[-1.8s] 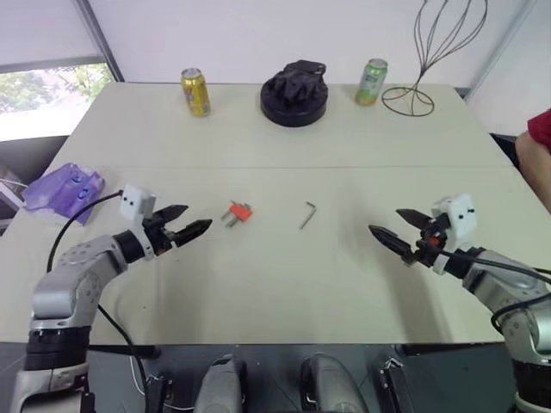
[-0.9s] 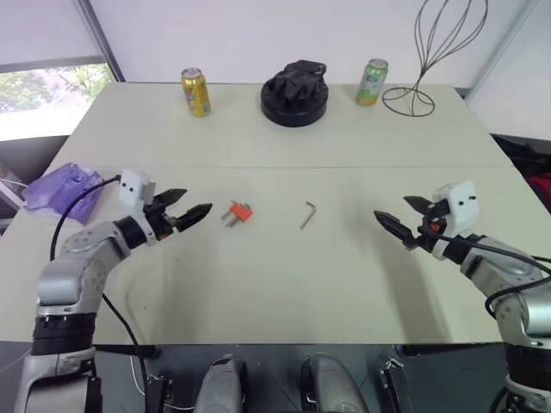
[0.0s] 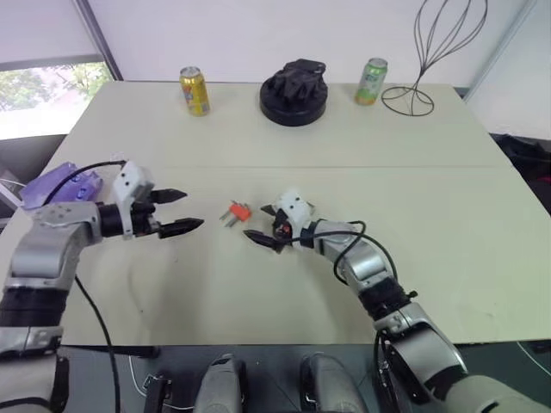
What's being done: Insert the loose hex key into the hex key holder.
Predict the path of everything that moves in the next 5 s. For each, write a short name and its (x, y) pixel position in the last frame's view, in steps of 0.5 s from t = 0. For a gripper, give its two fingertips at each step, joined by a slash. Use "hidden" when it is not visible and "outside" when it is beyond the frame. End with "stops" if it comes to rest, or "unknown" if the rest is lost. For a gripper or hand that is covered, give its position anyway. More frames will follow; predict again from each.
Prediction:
orange holder with hex keys: (238, 213) (235, 213) (246, 207) (277, 181) (292, 167) (293, 166) (294, 165) (278, 180) (265, 189) (257, 193) (255, 194)
left gripper: (188, 194)/(205, 221) (183, 199)/(203, 224) (183, 195)/(205, 217) (226, 173)/(244, 193) (264, 161)/(278, 178) (281, 160)/(292, 172) (298, 160)/(307, 167) (281, 174)/(287, 182) (268, 183)/(273, 192) (260, 187)/(265, 196) (258, 189)/(263, 198)
right gripper: (243, 231)/(260, 208) (238, 223)/(249, 208) (250, 213)/(256, 199) (286, 184)/(282, 169) (304, 169)/(295, 153) (305, 169)/(297, 153) (306, 169)/(298, 152) (326, 185)/(327, 151) (324, 200)/(331, 168) (305, 211)/(314, 199) (294, 218)/(301, 213)

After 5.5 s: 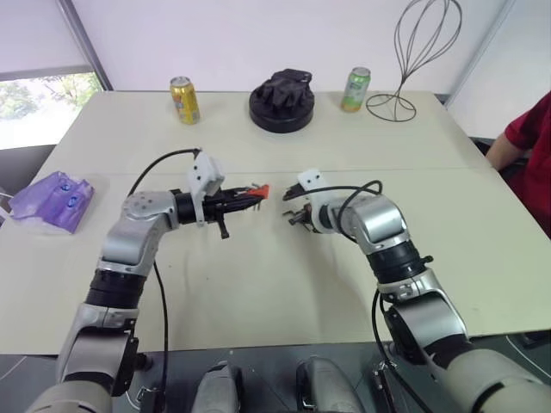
orange holder with hex keys: (257, 194) (260, 180) (278, 154) (288, 145) (289, 147) (290, 146) (290, 146) (289, 147) (287, 149) (286, 153) (290, 160)
silver L-shaped hex key: (292, 218) (298, 141) (299, 95) (298, 98) (298, 101) (298, 102) (298, 104) (297, 107) (295, 109) (303, 107) (304, 105)
left gripper: (260, 189)/(264, 197) (263, 176)/(267, 184) (280, 149)/(286, 157) (288, 139)/(295, 147) (290, 141)/(297, 151) (291, 140)/(298, 148) (290, 140)/(297, 148) (290, 141)/(297, 149) (288, 143)/(295, 151) (287, 147)/(294, 155) (292, 155)/(297, 164)
right gripper: (288, 221)/(293, 215) (295, 138)/(300, 134) (296, 87)/(302, 84) (295, 89)/(301, 86) (295, 92)/(301, 89) (296, 94)/(302, 91) (296, 96)/(302, 94) (294, 98)/(300, 96) (293, 100)/(299, 97) (300, 99)/(306, 96) (302, 97)/(308, 95)

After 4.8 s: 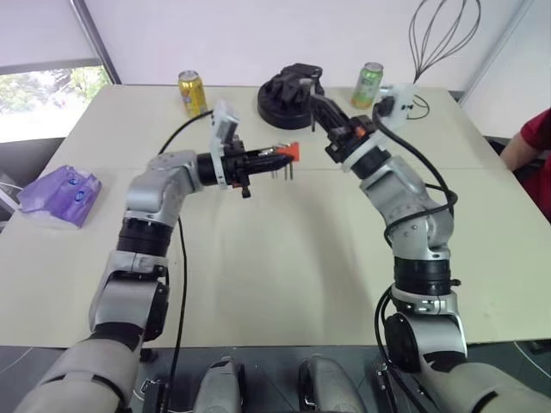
silver L-shaped hex key: (312, 104) (301, 107) (298, 109) (299, 109) (298, 112) (296, 117) (294, 122) (294, 123) (295, 124) (294, 116) (294, 122)
right gripper: (308, 96)/(314, 95) (300, 99)/(306, 97) (297, 101)/(303, 99) (298, 101)/(304, 98) (296, 103)/(302, 100) (293, 108)/(299, 104) (291, 112)/(297, 108) (291, 113)/(297, 110) (293, 113)/(299, 111) (289, 128)/(319, 121) (288, 118)/(318, 112)

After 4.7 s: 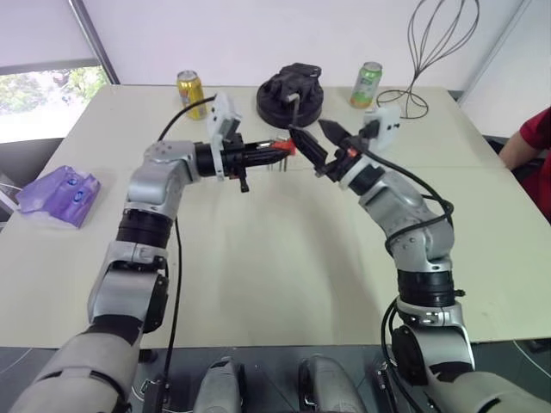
orange holder with hex keys: (282, 150) (282, 153) (284, 154) (283, 147) (285, 147) (288, 150) (288, 151) (286, 144) (264, 171) (242, 199) (227, 217)
silver L-shaped hex key: (294, 119) (294, 124) (296, 125) (295, 117) (299, 115) (302, 118) (300, 128) (294, 134) (273, 166) (251, 197) (236, 217)
left gripper: (284, 144)/(291, 152) (284, 148)/(290, 157) (286, 149)/(292, 157) (285, 141)/(291, 150) (288, 141)/(294, 150) (290, 144)/(296, 152) (290, 145)/(296, 153) (288, 138)/(294, 146) (270, 164)/(272, 171) (252, 191)/(250, 197) (244, 204)/(234, 216)
right gripper: (288, 127)/(318, 120) (288, 112)/(318, 107) (290, 107)/(304, 103) (287, 111)/(300, 102) (290, 104)/(303, 98) (293, 99)/(306, 96) (288, 111)/(302, 106) (294, 118)/(318, 108) (301, 131)/(325, 122) (307, 144)/(332, 136) (312, 151)/(337, 144)

